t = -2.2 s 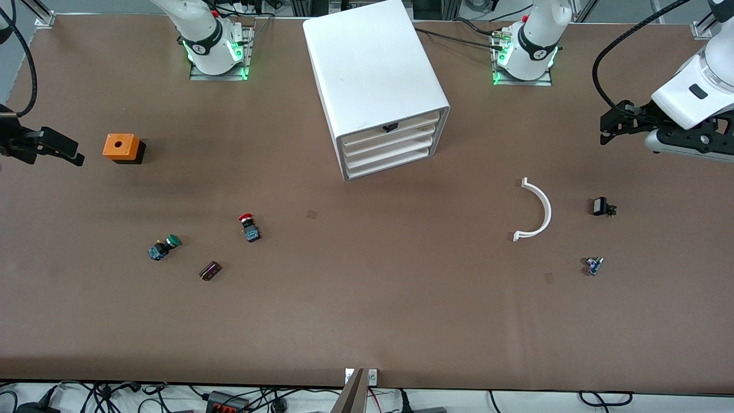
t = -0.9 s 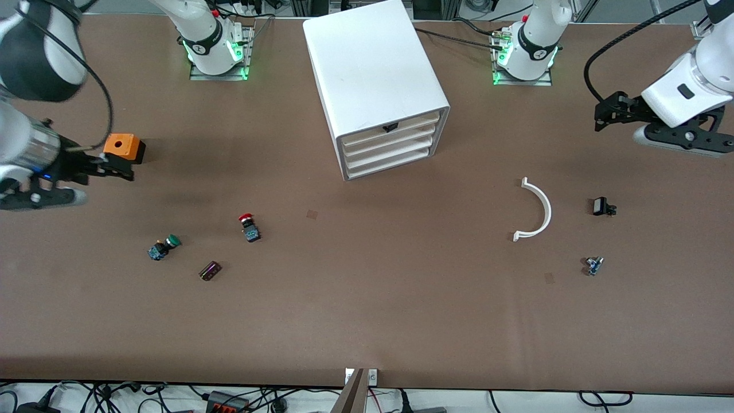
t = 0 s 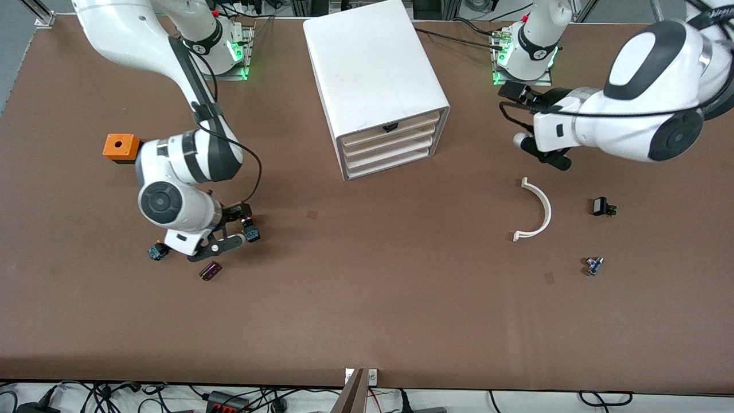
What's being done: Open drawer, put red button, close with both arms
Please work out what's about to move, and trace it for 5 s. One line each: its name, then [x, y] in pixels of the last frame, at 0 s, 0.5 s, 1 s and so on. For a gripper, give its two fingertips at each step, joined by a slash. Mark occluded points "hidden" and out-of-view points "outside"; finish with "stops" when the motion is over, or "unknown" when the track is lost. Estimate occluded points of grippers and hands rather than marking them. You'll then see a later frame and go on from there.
red push button: [249, 227] [249, 227] [249, 227] [249, 227] [242, 238] [266, 239] [300, 234] hidden hidden hidden hidden
white cabinet drawer: [391, 139] [391, 139] [391, 139] [391, 139] [391, 139] [394, 147] [397, 159] stops
robot's left gripper: [502, 92]/[531, 109] [467, 125]/[486, 143] [430, 141]/[440, 158] [419, 135]/[424, 150] [409, 132]/[410, 138] [411, 148]/[412, 150] [424, 179]/[424, 184] [439, 174]/[447, 187] [486, 170]/[510, 179] [527, 185]/[562, 193] [532, 203]/[567, 211]
robot's right gripper: [209, 227]/[240, 216] [229, 236]/[258, 224] [238, 237]/[263, 227] [240, 235]/[252, 229] [232, 253]/[245, 246] [244, 269]/[259, 261] [277, 265]/[291, 256] [346, 234]/[360, 226] [385, 195]/[400, 189] [377, 180]/[391, 175] [386, 170]/[399, 165]

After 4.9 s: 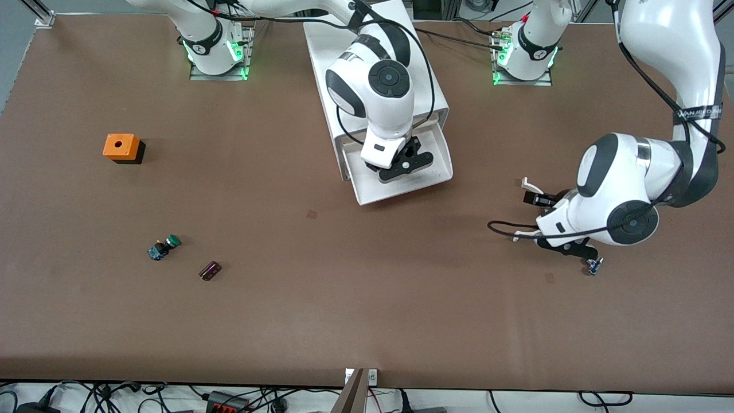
red push button: hidden hidden hidden hidden [392, 162] [387, 147] hidden hidden hidden hidden hidden
white cabinet drawer: [398, 163] [398, 163] [398, 163] [398, 163] [398, 162] [392, 150] [391, 139] stops
robot's left gripper: [532, 197]/[567, 206] [531, 209]/[566, 216] [519, 209]/[553, 213] [461, 219]/[493, 218] [408, 208]/[438, 203] [395, 171]/[425, 164] [395, 150]/[425, 143] [397, 147]/[427, 140] [447, 174]/[483, 168] [517, 188]/[559, 190] [582, 165]/[627, 171]
robot's right gripper: [384, 172]/[398, 167] [384, 172]/[401, 166] [359, 197]/[396, 187] [235, 243]/[275, 238] [129, 235]/[172, 235] [47, 210]/[92, 213] [37, 187]/[82, 190] [51, 154]/[95, 156] [51, 150]/[95, 152] [47, 158]/[92, 160] [52, 159]/[98, 160]

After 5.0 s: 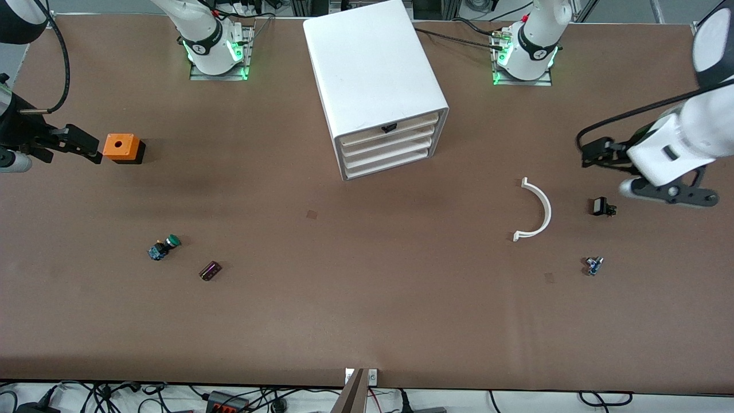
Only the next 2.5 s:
robot's left gripper: [585, 163]/[629, 170] [603, 164]/[649, 170] [608, 153]/[654, 158] stops

